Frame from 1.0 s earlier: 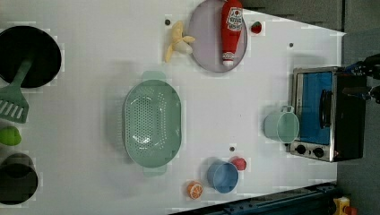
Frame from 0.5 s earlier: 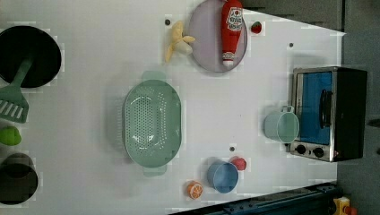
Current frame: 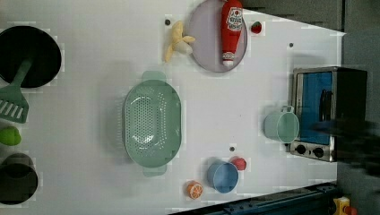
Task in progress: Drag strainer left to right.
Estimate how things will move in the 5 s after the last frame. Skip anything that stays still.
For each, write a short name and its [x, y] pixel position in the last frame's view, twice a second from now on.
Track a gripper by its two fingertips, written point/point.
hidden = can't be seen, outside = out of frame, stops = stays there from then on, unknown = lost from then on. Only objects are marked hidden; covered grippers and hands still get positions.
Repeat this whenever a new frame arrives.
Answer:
green oval strainer: [152, 124] [152, 124] [152, 124] [152, 124] [156, 129] [165, 128] [181, 124] [202, 119] [223, 115] [239, 115] [250, 116]
black robot gripper: [309, 127]/[325, 162] [182, 136]/[206, 161] [161, 124]/[173, 157] [150, 119]/[157, 149] [154, 122]/[160, 150] [166, 118]/[172, 145] [184, 112]/[188, 139] [205, 107]/[207, 133] [225, 102]/[227, 127] [241, 101]/[243, 124] [253, 104]/[256, 128]

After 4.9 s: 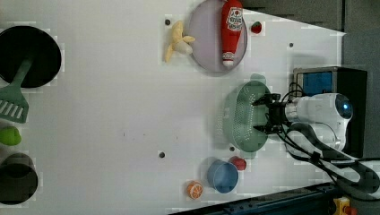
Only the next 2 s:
black robot gripper: [252, 104]/[253, 127] [259, 106]/[264, 129] [265, 108]/[275, 131] [347, 103]/[354, 133] [378, 105]/[368, 138]

